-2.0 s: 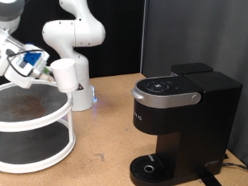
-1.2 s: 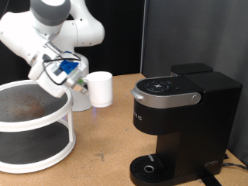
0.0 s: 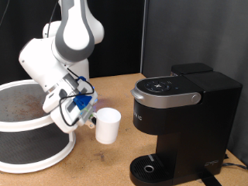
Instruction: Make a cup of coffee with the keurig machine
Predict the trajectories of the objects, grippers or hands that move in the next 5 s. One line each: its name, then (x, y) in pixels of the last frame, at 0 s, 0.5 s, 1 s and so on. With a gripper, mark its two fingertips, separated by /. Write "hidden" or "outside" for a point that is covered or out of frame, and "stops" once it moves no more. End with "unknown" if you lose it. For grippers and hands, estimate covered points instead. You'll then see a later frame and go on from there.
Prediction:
white mug: (107, 126) (112, 135) (121, 140) (133, 145) (145, 149) (145, 154) (146, 159) stops
robot gripper: (93, 125)/(95, 121) (97, 135)/(99, 131) (106, 141)/(108, 136) (119, 145)/(121, 141) (130, 149)/(133, 145) (131, 155)/(133, 150) (132, 161)/(134, 154) (124, 158)/(128, 145) (116, 156)/(121, 135) (113, 144)/(119, 121) (113, 131)/(118, 109)

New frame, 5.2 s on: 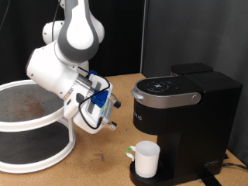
robot gripper: (114, 126)/(118, 104) (116, 107)/(117, 87) (117, 90)/(116, 72) (117, 72)/(115, 58) (122, 40)/(120, 29) (127, 31)/(124, 22) (133, 27)/(129, 22) (143, 28)/(134, 27) (153, 30)/(139, 31) (167, 45)/(148, 38) (173, 54)/(152, 45)

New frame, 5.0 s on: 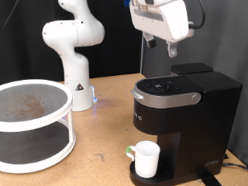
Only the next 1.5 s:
robot gripper: (173, 54)/(152, 45) (168, 68)/(154, 60) (161, 77)/(156, 74) (159, 82)/(156, 80)

